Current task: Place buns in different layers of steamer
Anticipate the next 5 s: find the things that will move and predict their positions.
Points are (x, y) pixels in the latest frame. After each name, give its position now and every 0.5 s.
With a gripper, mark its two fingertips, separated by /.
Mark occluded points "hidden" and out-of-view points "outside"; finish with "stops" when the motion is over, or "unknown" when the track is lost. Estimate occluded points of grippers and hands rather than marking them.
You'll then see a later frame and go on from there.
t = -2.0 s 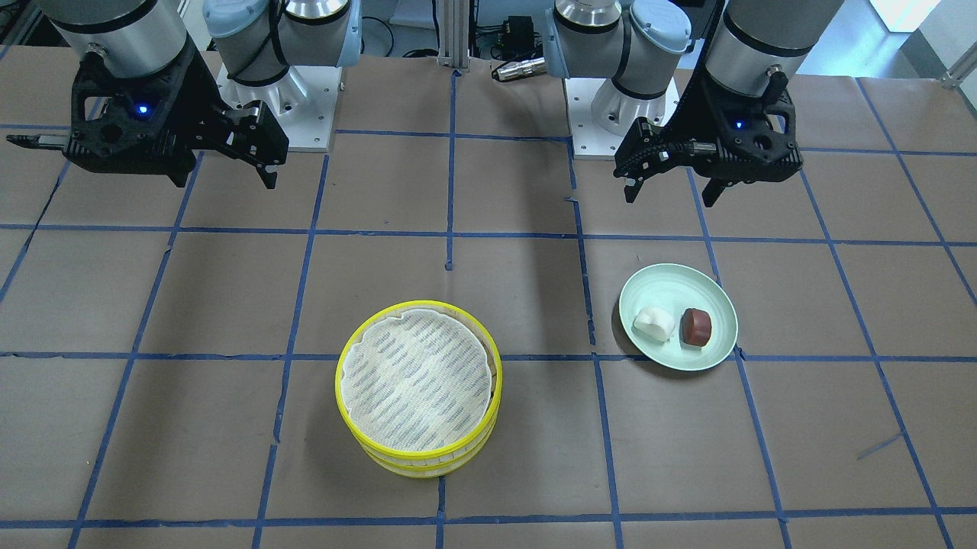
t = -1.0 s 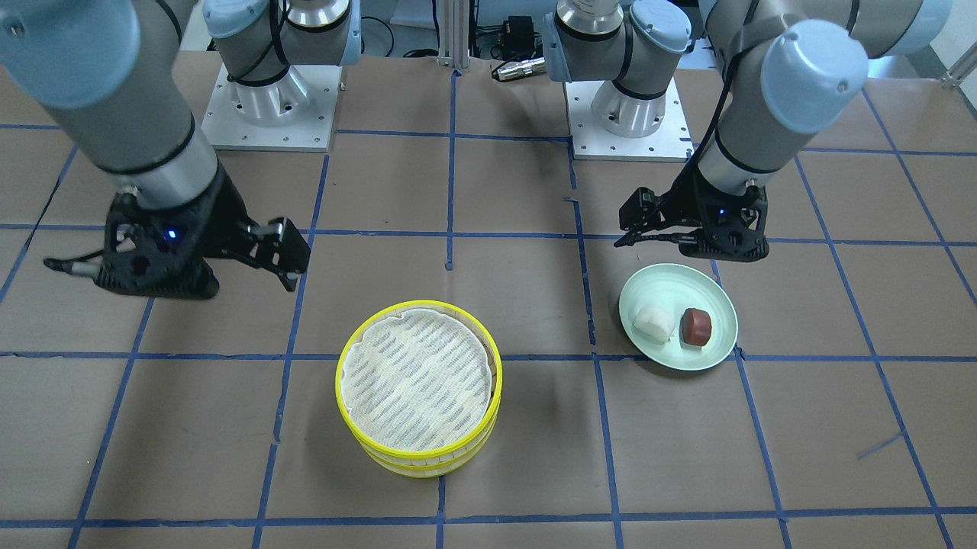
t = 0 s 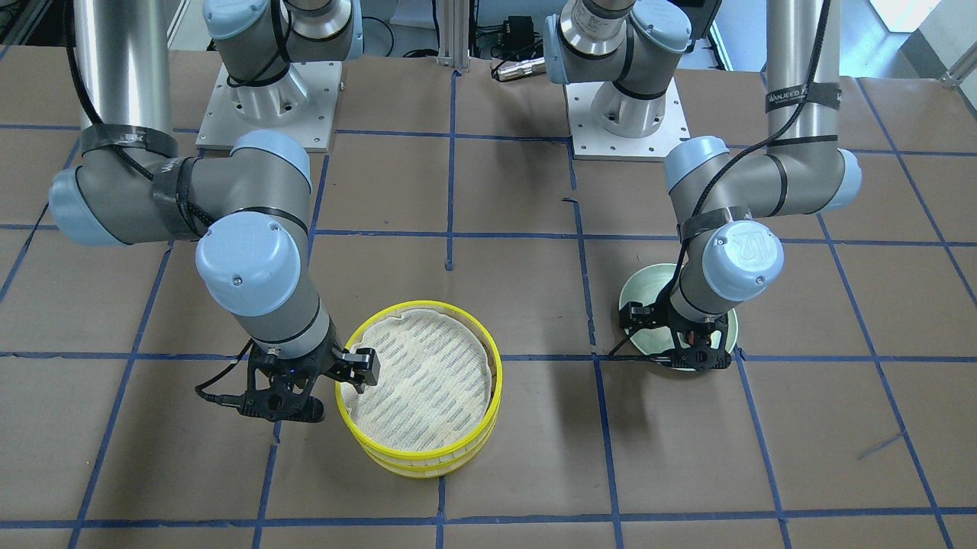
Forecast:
yellow-rimmed steamer layer with white liner: (418, 383) (413, 387) (376, 368) (329, 347) (255, 344) (209, 342) (226, 344) (303, 358) (364, 371) (406, 384) (416, 387)
white bun: hidden hidden hidden (629, 357) hidden hidden (459, 403) (459, 403) (459, 403) hidden hidden
brown bun: hidden hidden hidden hidden hidden (699, 323) (699, 323) (699, 323) (698, 324) (697, 326) (679, 331)
robot's left gripper: (682, 327)/(632, 327) (664, 327)/(640, 327) (668, 339)/(663, 339) (620, 355)/(616, 355) (501, 373)/(497, 373) (452, 377)/(436, 379) (547, 374)/(485, 372) (699, 335)/(639, 327) (727, 306)/(675, 299) (716, 313)/(676, 308) (709, 325)/(704, 324)
robot's right gripper: (359, 385)/(304, 380) (341, 383)/(325, 382) (332, 363)/(326, 363) (240, 346)/(233, 346) (129, 351)/(122, 351) (126, 350)/(119, 351) (123, 348)/(116, 349) (184, 349)/(177, 348) (312, 364)/(306, 363) (337, 371)/(331, 370) (342, 369)/(336, 368)

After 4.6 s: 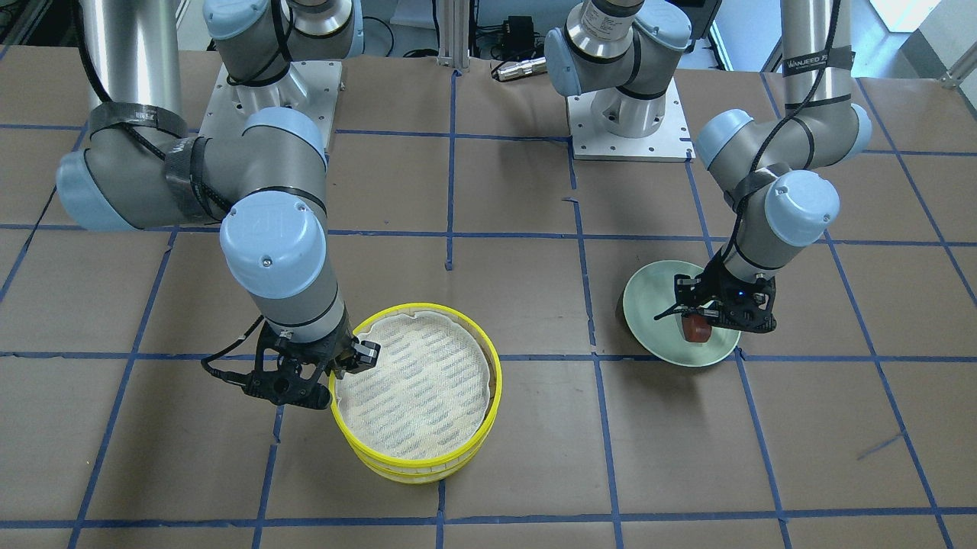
brown bun: (696, 326) (674, 332) (651, 338) (618, 345) (580, 353) (541, 360) (498, 363) (449, 374) (400, 386) (386, 378) (375, 367)
robot's left gripper: (711, 315)/(681, 311) (711, 329)/(706, 328) (668, 326)/(662, 326) (604, 327)/(598, 327) (570, 333)/(565, 333) (538, 347)/(533, 347) (485, 348)/(480, 348) (427, 369)/(421, 369) (439, 368)/(395, 376) (498, 366)/(431, 361) (638, 289)/(569, 280)
robot's right gripper: (339, 371)/(333, 369) (342, 369)/(336, 368) (340, 370)/(334, 369) (337, 370)/(332, 369) (337, 370)/(331, 368) (342, 369)/(325, 366) (316, 357)/(275, 349) (257, 239)/(205, 235) (263, 191)/(202, 191) (271, 187)/(190, 190) (271, 187)/(188, 191)

